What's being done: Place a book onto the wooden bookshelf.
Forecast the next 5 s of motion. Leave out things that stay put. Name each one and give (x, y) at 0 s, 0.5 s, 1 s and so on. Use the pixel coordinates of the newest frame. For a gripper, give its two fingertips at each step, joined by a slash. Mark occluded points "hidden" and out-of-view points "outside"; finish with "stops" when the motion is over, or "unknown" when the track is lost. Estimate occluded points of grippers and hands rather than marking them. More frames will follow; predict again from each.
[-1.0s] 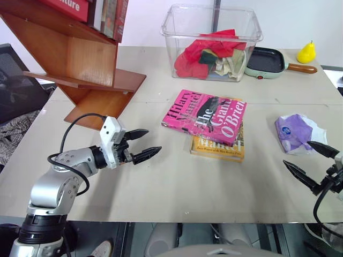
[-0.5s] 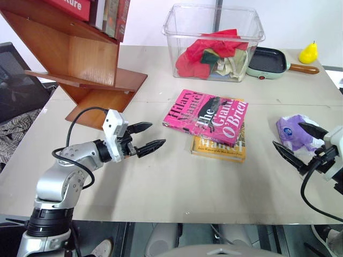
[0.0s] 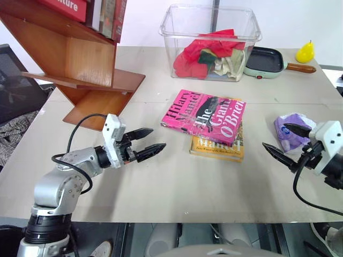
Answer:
pink book: (205, 116) (206, 116) (209, 117) (210, 117) (210, 117) (211, 112) (207, 89) (201, 60) (166, 57) (115, 60) (80, 71)
left gripper: (153, 130)/(166, 145) (169, 135)/(174, 135) (179, 133)/(182, 118) (192, 134)/(195, 116) (196, 131)/(197, 112) (195, 122)/(196, 116) (187, 95)/(188, 94) (177, 63)/(179, 68) (146, 55)/(147, 63) (102, 55)/(101, 64) (74, 65)/(73, 74)
right gripper: (284, 124)/(262, 143) (256, 146)/(251, 152) (252, 146)/(251, 150) (256, 145)/(254, 148) (258, 142)/(256, 146) (261, 142)/(259, 146) (259, 139)/(257, 142) (256, 135)/(255, 138) (255, 125)/(253, 129) (256, 113)/(254, 117) (257, 109)/(256, 112)

